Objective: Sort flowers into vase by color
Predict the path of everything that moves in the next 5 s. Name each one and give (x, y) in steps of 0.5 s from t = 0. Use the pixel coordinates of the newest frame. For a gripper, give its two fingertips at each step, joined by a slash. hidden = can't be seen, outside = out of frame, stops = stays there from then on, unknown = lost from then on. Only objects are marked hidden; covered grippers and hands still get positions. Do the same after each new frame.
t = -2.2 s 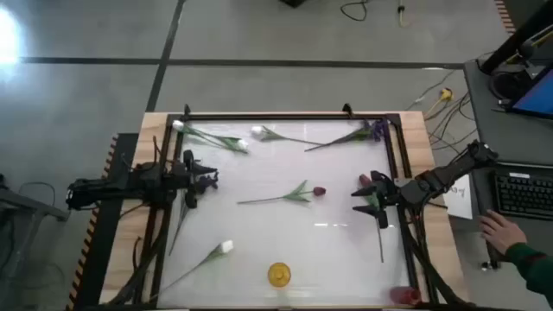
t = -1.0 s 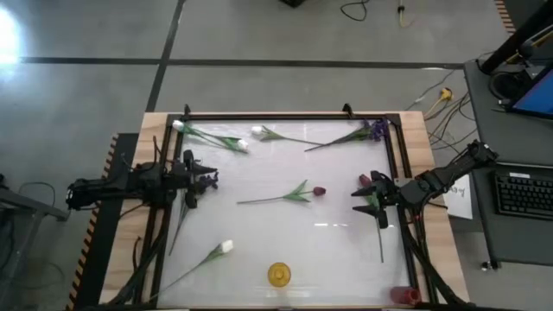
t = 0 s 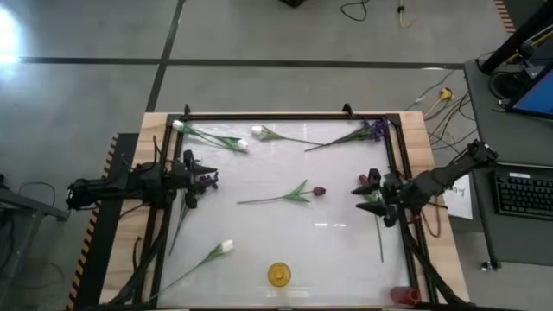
red tulip: (373, 209) (373, 209) (373, 209) (373, 209) (373, 209) (353, 197) (323, 184) (282, 200) (266, 236) (266, 255) (269, 262)
robot's right gripper: (353, 208)/(350, 196) (336, 217)/(337, 205) (348, 196)/(359, 192) (361, 200)/(372, 199) (365, 194)/(375, 193) (363, 190)/(364, 190) (313, 165)/(313, 165) (271, 192)/(271, 192) (257, 232)/(257, 232) (265, 264)/(265, 264) (269, 264)/(269, 264)

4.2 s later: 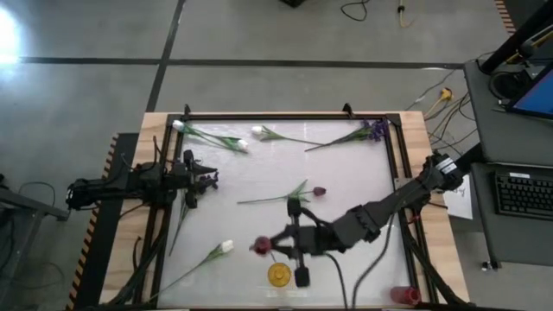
red tulip: (264, 251) (267, 258) (270, 265) (273, 272) (267, 255) (262, 246) stops
purple flower sprig: (193, 199) (193, 199) (193, 199) (193, 199) (193, 199) (193, 199) (193, 199) (193, 199) (193, 199) (197, 191) (208, 173)
robot's left gripper: (217, 172)/(218, 181) (217, 172)/(218, 181) (217, 172)/(218, 181) (217, 172)/(218, 181) (217, 172)/(218, 181) (217, 172)/(218, 181) (217, 164)/(217, 166) (209, 175)/(212, 177) (191, 191)/(201, 196) (185, 196)/(196, 202) (200, 196)/(200, 196)
robot's right gripper: (258, 246)/(258, 245) (267, 261)/(267, 261) (270, 265)/(270, 265) (272, 273)/(271, 262) (280, 276)/(279, 257) (280, 263)/(281, 243) (284, 223)/(291, 205) (279, 204)/(288, 187) (295, 200)/(303, 183) (305, 193)/(313, 177) (311, 203)/(317, 187)

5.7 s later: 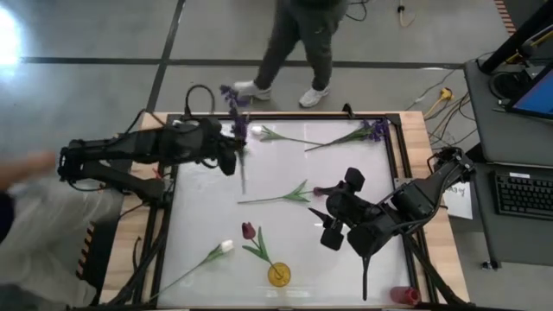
purple flower sprig: (238, 127) (271, 170) (302, 192) (315, 210) (319, 211) (317, 229) (297, 258) (285, 267) (280, 272) (285, 276) (286, 278)
robot's left gripper: (246, 142)/(246, 142) (285, 188)/(285, 188) (309, 209)/(309, 209) (313, 221)/(313, 221) (307, 213)/(304, 222) (265, 203)/(261, 216) (233, 202)/(231, 212) (218, 227)/(217, 238) (221, 244)/(221, 255) (219, 238)/(218, 249) (213, 230)/(213, 241)
robot's right gripper: (310, 207)/(316, 191) (299, 219)/(306, 200) (295, 220)/(301, 203) (296, 214)/(301, 202) (301, 212)/(301, 212) (306, 235)/(307, 234) (282, 268)/(282, 268) (276, 273)/(276, 272) (276, 277)/(276, 277) (282, 286)/(285, 272) (295, 293)/(299, 271)

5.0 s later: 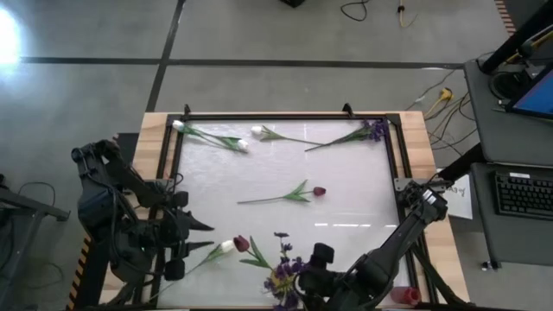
red tulip: (291, 194) (291, 194) (291, 194) (291, 194) (291, 194) (291, 194) (293, 174) (288, 161) (283, 150) stops
robot's left gripper: (213, 230)/(213, 241) (200, 206)/(201, 216) (227, 205)/(229, 213) (257, 187)/(259, 199) (270, 193)/(272, 201) (273, 198)/(273, 198) (280, 179)/(280, 179) (265, 150)/(265, 150) (258, 158)/(258, 158) (253, 159)/(253, 159) (253, 160)/(253, 160)
robot's right gripper: (295, 293)/(299, 271) (320, 288)/(325, 266) (313, 260)/(319, 239) (310, 248)/(318, 230) (322, 215)/(330, 198) (342, 184)/(348, 167) (345, 184)/(351, 168) (324, 191)/(333, 179) (285, 176)/(296, 162) (261, 167)/(272, 151) (259, 156)/(268, 144)

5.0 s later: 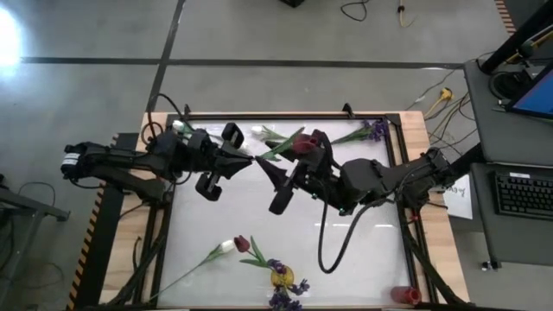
red tulip: (283, 149) (304, 155) (305, 200) (306, 244) (304, 259) (299, 265) (291, 270) (290, 266) (300, 257) stops
robot's left gripper: (253, 160)/(253, 160) (242, 166)/(241, 170) (219, 196)/(216, 202) (237, 222)/(237, 225) (246, 235)/(246, 237) (220, 211)/(221, 213) (217, 201)/(218, 203) (216, 202)/(217, 205) (210, 195)/(211, 197) (208, 177)/(209, 180) (208, 178)/(209, 180)
robot's right gripper: (259, 156)/(268, 144) (284, 157)/(284, 156) (321, 224)/(321, 224) (296, 250)/(296, 250) (294, 255)/(294, 255) (292, 266)/(292, 265) (285, 271)/(286, 268) (310, 281)/(310, 262) (324, 238)/(330, 218) (327, 146)/(341, 142) (342, 133)/(355, 135)

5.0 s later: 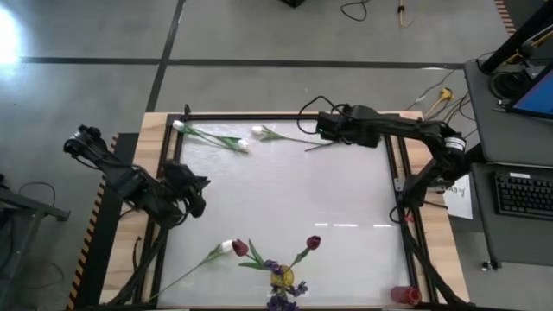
purple flower sprig: (283, 289) (283, 289) (283, 289) (283, 289) (283, 289) (283, 289) (283, 289) (281, 289) (276, 291) (272, 293) (274, 297)
purple flower sprig: (357, 135) (357, 135) (357, 135) (351, 125) (343, 108) (327, 184) (325, 255) (322, 292) (306, 285) (291, 285) (282, 271)
robot's left gripper: (208, 179)/(210, 181) (218, 183)/(220, 184) (236, 170)/(238, 171) (245, 169)/(245, 171) (241, 177)/(241, 179) (242, 196)/(242, 198) (257, 206)/(256, 209) (256, 211)/(256, 213) (257, 212)/(258, 214) (256, 212)/(256, 214) (253, 210)/(253, 212)
robot's right gripper: (342, 133)/(355, 136) (347, 129)/(357, 138) (347, 130)/(353, 135) (350, 123)/(350, 123) (339, 117)/(339, 117) (322, 204)/(323, 204) (325, 272)/(325, 272) (306, 293)/(306, 293) (293, 283)/(293, 282) (288, 282)/(288, 281) (283, 275)/(283, 272)

